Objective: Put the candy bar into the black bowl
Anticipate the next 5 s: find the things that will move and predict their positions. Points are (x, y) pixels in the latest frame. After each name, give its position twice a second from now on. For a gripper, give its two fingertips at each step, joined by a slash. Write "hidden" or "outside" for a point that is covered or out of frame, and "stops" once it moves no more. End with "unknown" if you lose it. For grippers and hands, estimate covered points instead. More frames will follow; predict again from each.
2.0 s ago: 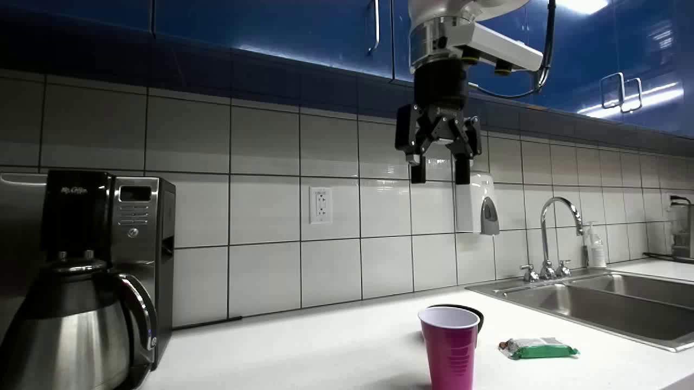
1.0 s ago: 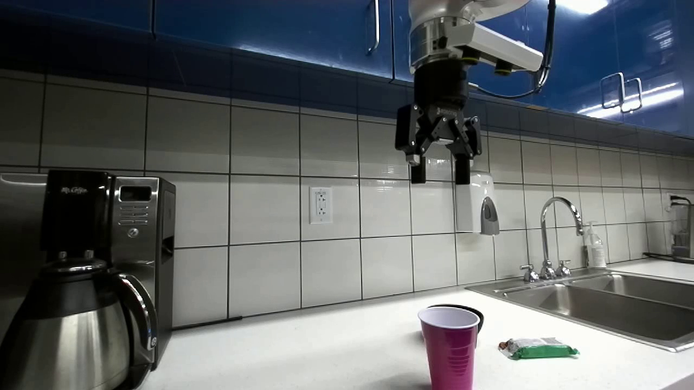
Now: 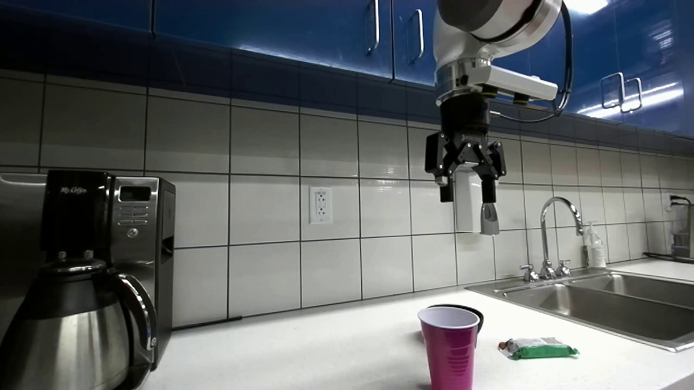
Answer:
gripper: (486, 203)/(449, 202) (510, 220)/(476, 224) (521, 240)/(493, 244) (536, 249)/(519, 255) (536, 256)/(537, 263) (518, 267)/(532, 275) (518, 286)/(535, 296) (519, 293)/(537, 304) (526, 308)/(546, 321) (537, 316)/(559, 331) (538, 327)/(562, 343)

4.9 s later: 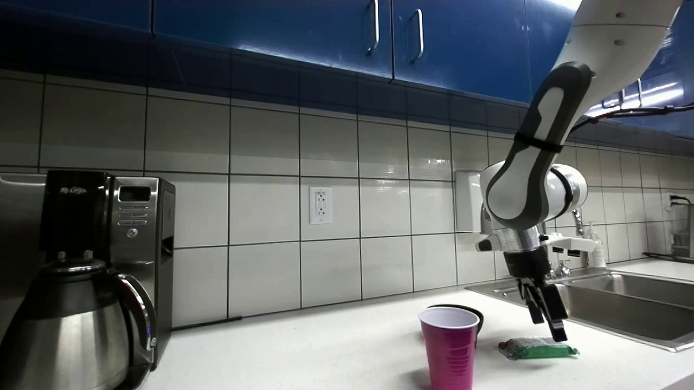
green and silver candy bar: (539, 348) (539, 348) (539, 348) (539, 348) (539, 348) (539, 348) (539, 348) (539, 348) (533, 331) (528, 315) (520, 301)
gripper: (538, 323)/(561, 339) (538, 334)/(562, 351) (534, 335)/(558, 352) (535, 335)/(558, 352) (535, 335)/(558, 353) (532, 335)/(555, 353) (531, 337)/(553, 354) (538, 346)/(549, 355) (540, 344)/(551, 353) (531, 321)/(541, 329) (521, 298)/(530, 306)

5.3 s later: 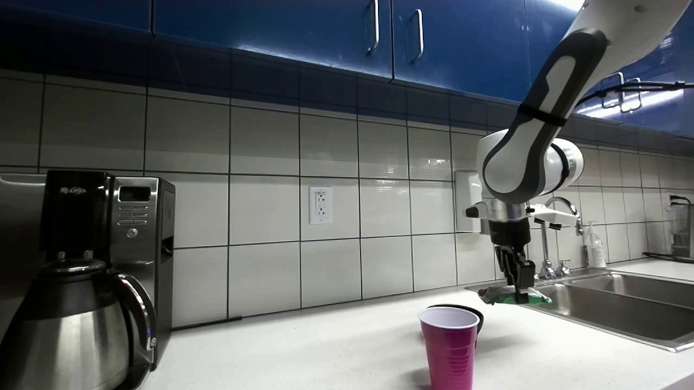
green and silver candy bar: (514, 296) (494, 288) (483, 285) (477, 299) (471, 305) (468, 314) stops
gripper: (514, 294)/(523, 302) (493, 285)/(502, 293) (482, 282)/(491, 289) (476, 297)/(485, 305) (471, 303)/(479, 311) (466, 298)/(477, 309) (462, 293)/(479, 310) (478, 289)/(486, 305) (496, 275)/(501, 290) (526, 277)/(528, 294) (549, 274)/(550, 291)

